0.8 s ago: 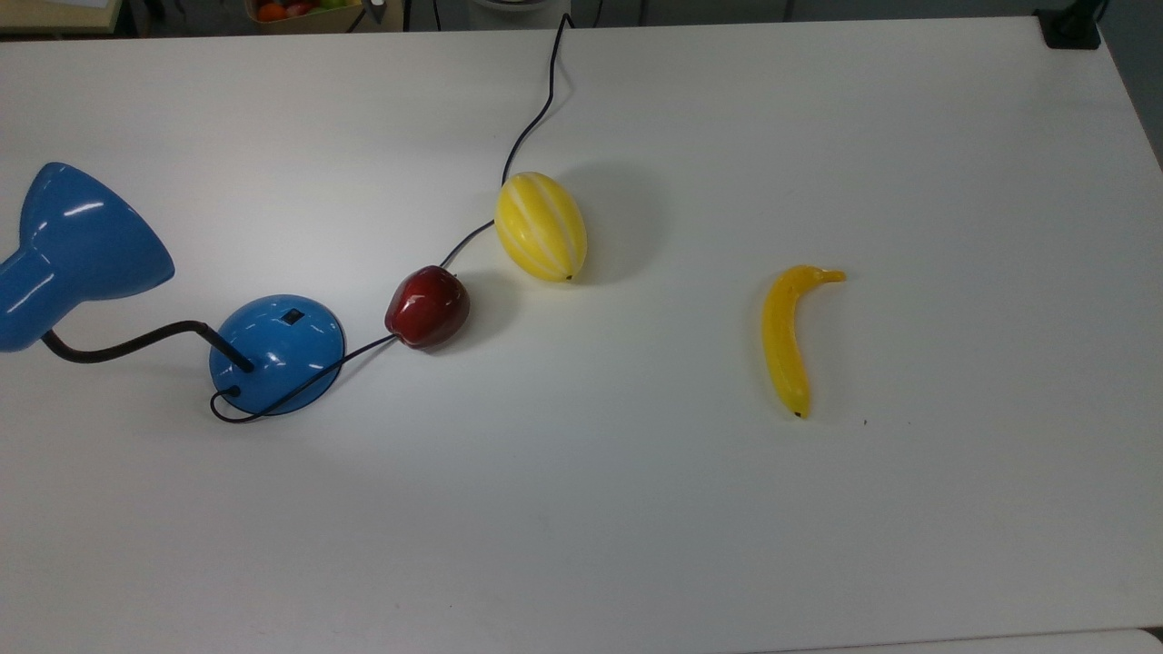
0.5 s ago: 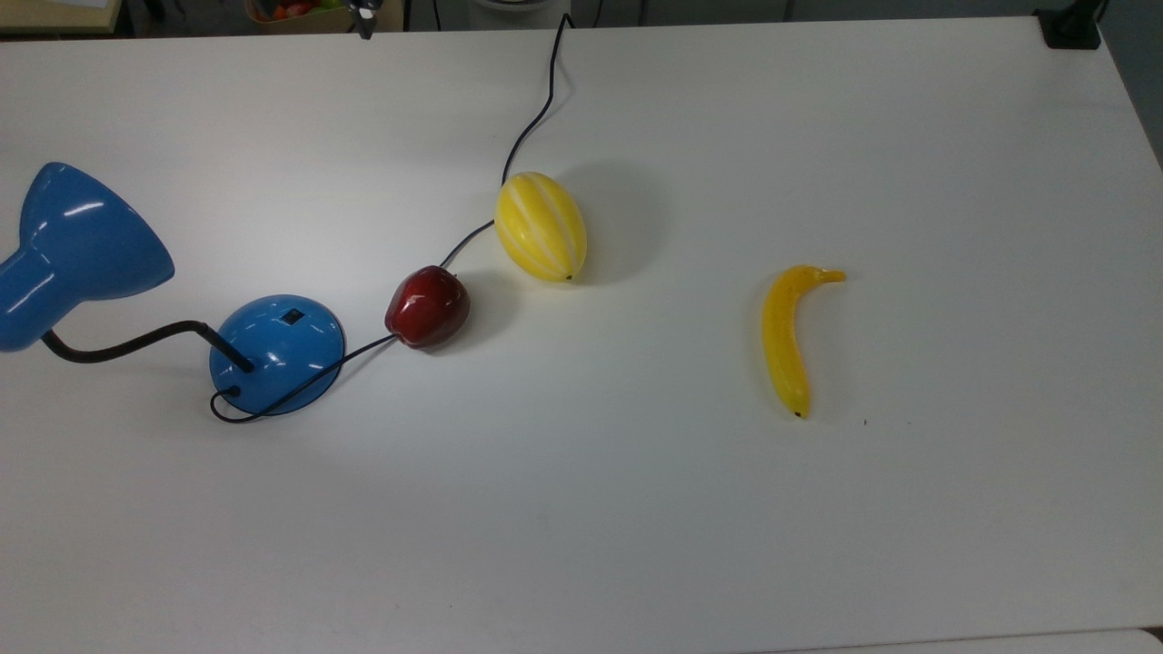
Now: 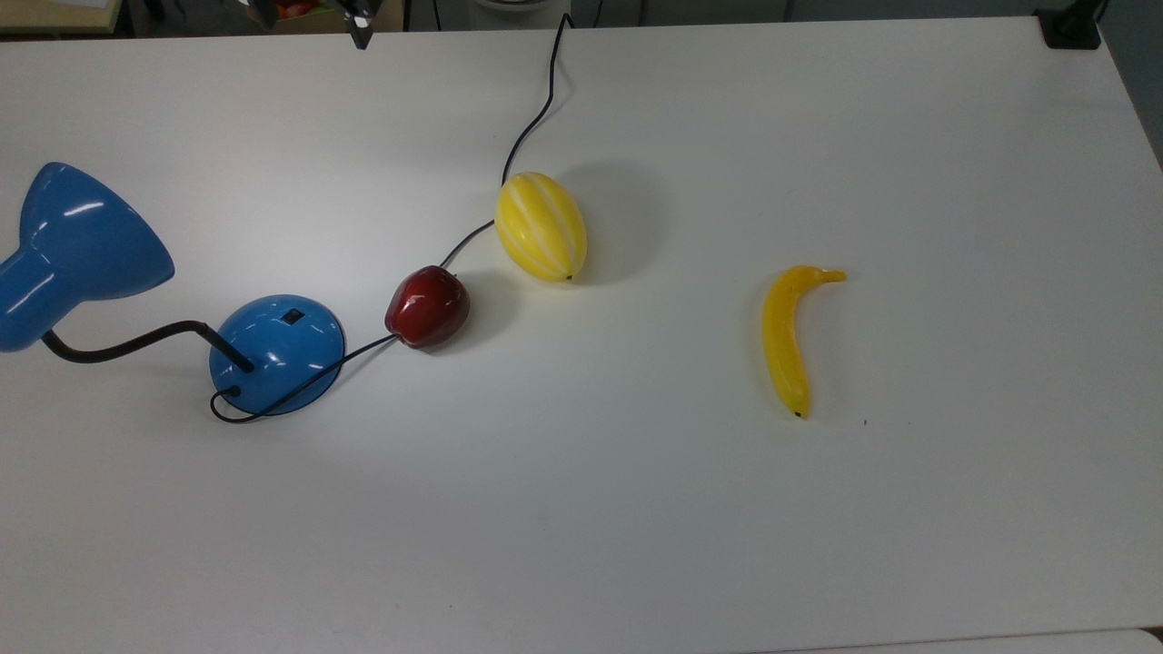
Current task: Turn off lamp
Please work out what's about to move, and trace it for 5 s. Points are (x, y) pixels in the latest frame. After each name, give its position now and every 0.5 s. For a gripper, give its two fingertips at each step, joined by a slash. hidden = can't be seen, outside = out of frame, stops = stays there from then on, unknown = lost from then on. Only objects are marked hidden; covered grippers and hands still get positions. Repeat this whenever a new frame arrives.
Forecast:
gripper: (273, 23)/(359, 40) (316, 55)/(341, 59) (310, 150)/(311, 150) (300, 234)/(301, 235) (294, 281)/(295, 281) (294, 320)/(294, 320) (289, 318)/(289, 319) (291, 312)/(292, 312) stops

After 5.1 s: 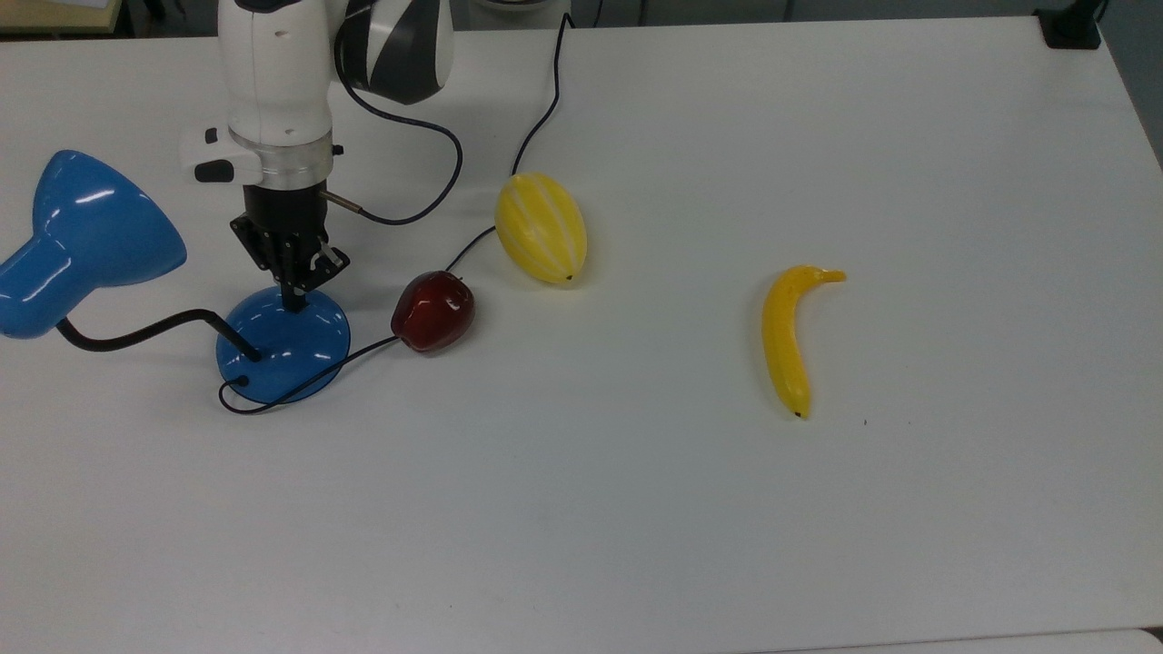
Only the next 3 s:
gripper: (297, 306)/(297, 306) (297, 306)/(298, 306) (297, 306)/(298, 306) (314, 286)/(314, 286) (344, 230)/(345, 231) (385, 99)/(433, 117) (381, 22)/(473, 46)

